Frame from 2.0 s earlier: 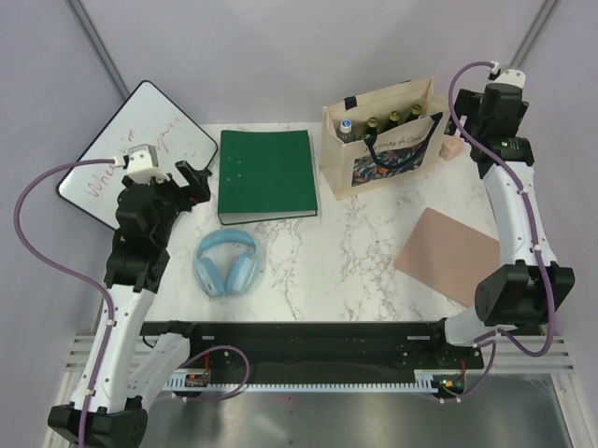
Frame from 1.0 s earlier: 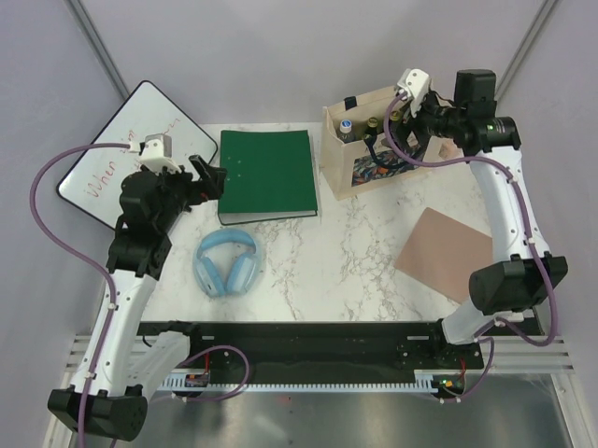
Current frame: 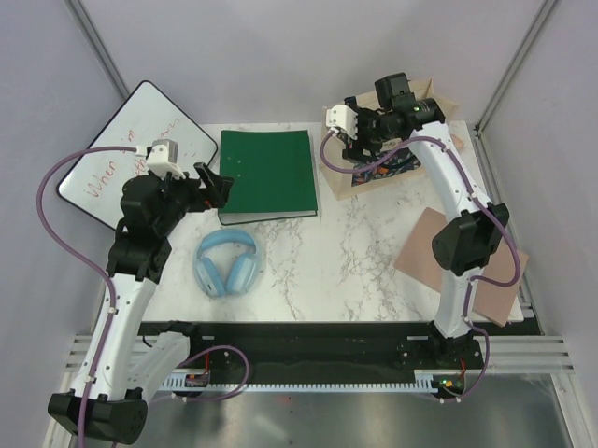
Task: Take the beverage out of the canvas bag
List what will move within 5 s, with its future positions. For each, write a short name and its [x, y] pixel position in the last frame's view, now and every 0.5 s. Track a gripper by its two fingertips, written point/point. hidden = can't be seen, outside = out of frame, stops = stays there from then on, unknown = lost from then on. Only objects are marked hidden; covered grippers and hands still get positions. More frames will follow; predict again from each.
canvas tote bag: [387, 140] [387, 140] [387, 140] [389, 141] [387, 147] [382, 164] [378, 183] [377, 192] stops
green glass bottle: hidden hidden hidden hidden [370, 152] [366, 169] [362, 187] [361, 196] stops
green glass bottle: hidden hidden hidden hidden [387, 143] [382, 157] [378, 172] [377, 180] stops
robot's left gripper: [201, 180]/[231, 178] [202, 183]/[232, 181] [206, 185]/[235, 183] [209, 187]/[237, 184] [211, 188]/[239, 185] [214, 188]/[241, 186] [214, 189]/[242, 186] [218, 188]/[244, 185] [217, 183]/[244, 180] stops
robot's right gripper: [351, 161]/[351, 132] [349, 160]/[348, 143] [349, 152]/[349, 152] [353, 155]/[353, 155] [363, 171]/[363, 171] [364, 190]/[364, 190] [369, 216]/[369, 216] [377, 242]/[369, 215] [385, 158]/[407, 129] [401, 145]/[421, 137] [404, 161]/[422, 153]

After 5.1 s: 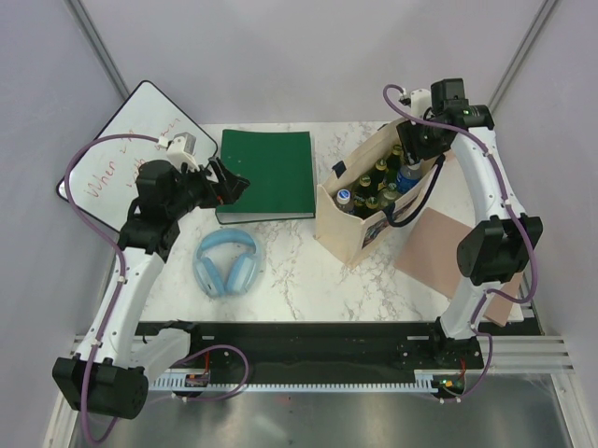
water bottle with blue label: [406, 178] [406, 178] [413, 165] [445, 131] [494, 120] [503, 155] [477, 165] [469, 165] stops
robot's left gripper: [221, 184]/[247, 181] [221, 184]/[247, 181] [223, 185]/[248, 181] [226, 182]/[250, 179] [228, 181]/[252, 178] [243, 174]/[266, 173] [261, 170]/[284, 171] [284, 170]/[310, 175] [326, 172]/[350, 183] [353, 174]/[368, 182] [337, 185]/[355, 194]
robot's right gripper: [405, 163]/[422, 156] [406, 169]/[416, 164] [411, 160]/[420, 155] [439, 113]/[449, 108] [540, 83]/[555, 82] [517, 137]/[528, 138] [484, 143]/[494, 142] [469, 142]/[496, 138] [477, 119]/[512, 110] [457, 139]/[488, 130] [449, 142]/[478, 133]

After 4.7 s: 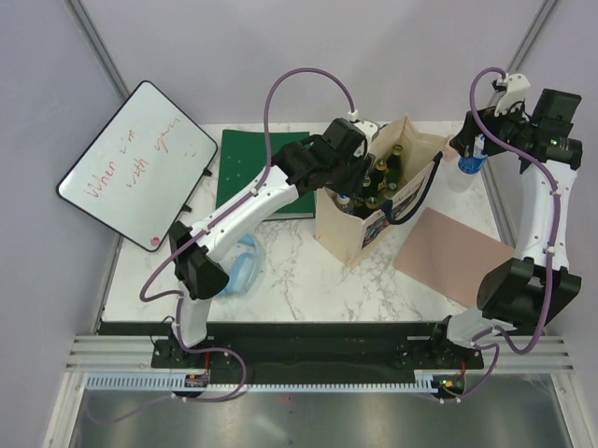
water bottle with blue label: [343, 209] [343, 209] [343, 209] [343, 204] [338, 190] [313, 165] [275, 176] [274, 221] [282, 220] stops
robot's left gripper: [345, 183]/[360, 191] [337, 191]/[354, 199] [338, 196]/[352, 203] [341, 192]/[349, 196] [332, 168]/[341, 174] [297, 138]/[308, 144] [259, 154]/[270, 159] [269, 194]/[278, 197] [277, 193]/[286, 196] [270, 186]/[298, 194] [257, 170]/[289, 176]
robot's right gripper: [451, 142]/[481, 133] [448, 143]/[477, 134] [446, 144]/[475, 136] [437, 142]/[464, 133] [401, 149]/[424, 134] [397, 150]/[420, 135] [391, 154]/[414, 139] [391, 156]/[413, 141] [390, 159]/[413, 144] [384, 164]/[406, 148] [386, 153]/[409, 139]

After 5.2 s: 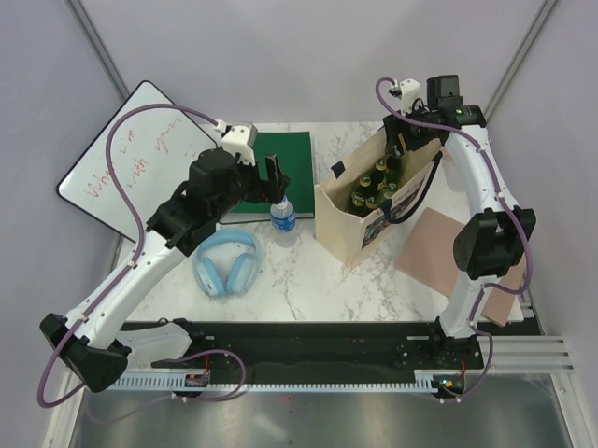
green glass bottle: [393, 167] [393, 167] [393, 167] [394, 165] [395, 163] [398, 152] [408, 125] [434, 113] [470, 126] [500, 154] [483, 185]
robot's left gripper: [257, 173]/[288, 179] [259, 177]/[290, 182] [261, 177]/[291, 183] [263, 178]/[293, 183] [268, 178]/[297, 184] [279, 178]/[307, 184] [288, 177]/[314, 183] [291, 177]/[317, 183] [298, 176]/[323, 182] stops
robot's right gripper: [387, 152]/[406, 141] [392, 150]/[404, 144] [392, 153]/[402, 149] [392, 153]/[400, 149] [395, 149]/[403, 146] [399, 130]/[407, 127] [411, 98]/[421, 94] [432, 79]/[443, 75] [496, 74]/[510, 72] [517, 114]/[530, 113] [498, 156]/[508, 156]

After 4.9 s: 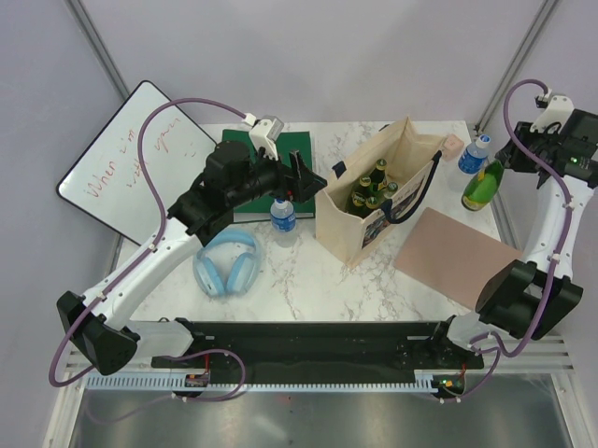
green glass bottle: [483, 185] [478, 187] [475, 197] stops
robot's left gripper: [301, 175]/[326, 182] [301, 177]/[326, 184] [302, 177]/[326, 184] [309, 174]/[333, 181] [318, 163]/[342, 171] [355, 169]/[375, 178] [362, 182]/[378, 188] [361, 181]/[376, 187] [358, 181]/[374, 186] [364, 179]/[370, 181] [363, 171]/[370, 174]
robot's right gripper: [499, 154]/[509, 155] [493, 159]/[503, 160] [485, 172]/[494, 172] [480, 176]/[493, 174] [480, 165]/[512, 159] [480, 140]/[513, 131] [451, 148]/[479, 138] [437, 149]/[464, 138] [430, 148]/[456, 137] [427, 148]/[454, 137] [399, 156]/[421, 141]

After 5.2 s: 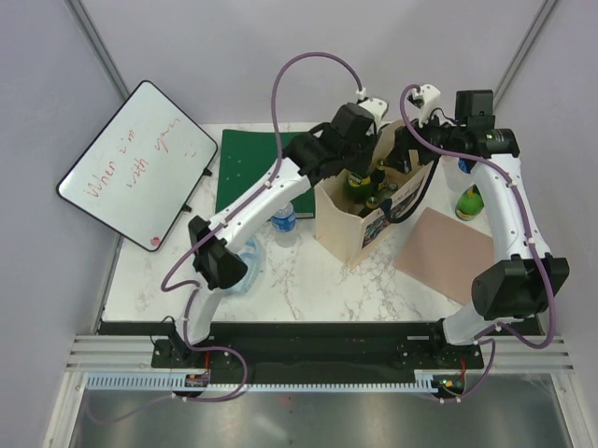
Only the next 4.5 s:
green glass bottle: [359, 182] [349, 171] [330, 169] [303, 192] [291, 218] [282, 239] [276, 254] stops
green glass bottle: [377, 180] [377, 180] [375, 182] [374, 183] [374, 183] [374, 183] [374, 183] [374, 183] [380, 168] [391, 149]
robot's left gripper: [360, 157]/[368, 161] [350, 139]/[359, 143] [331, 125]/[341, 129] [300, 153]/[310, 157] [287, 205]/[295, 210] [284, 216]/[292, 220] [277, 228]/[285, 232] [274, 227]/[284, 230] [266, 220]/[294, 228] [256, 197]/[288, 204]
robot's right gripper: [386, 162]/[406, 146] [378, 162]/[398, 147] [369, 174]/[388, 162] [368, 176]/[383, 165] [370, 174]/[383, 165] [370, 175]/[382, 166] [373, 172]/[380, 167] [373, 173]/[380, 168] [376, 158]/[384, 153] [389, 127]/[397, 121]

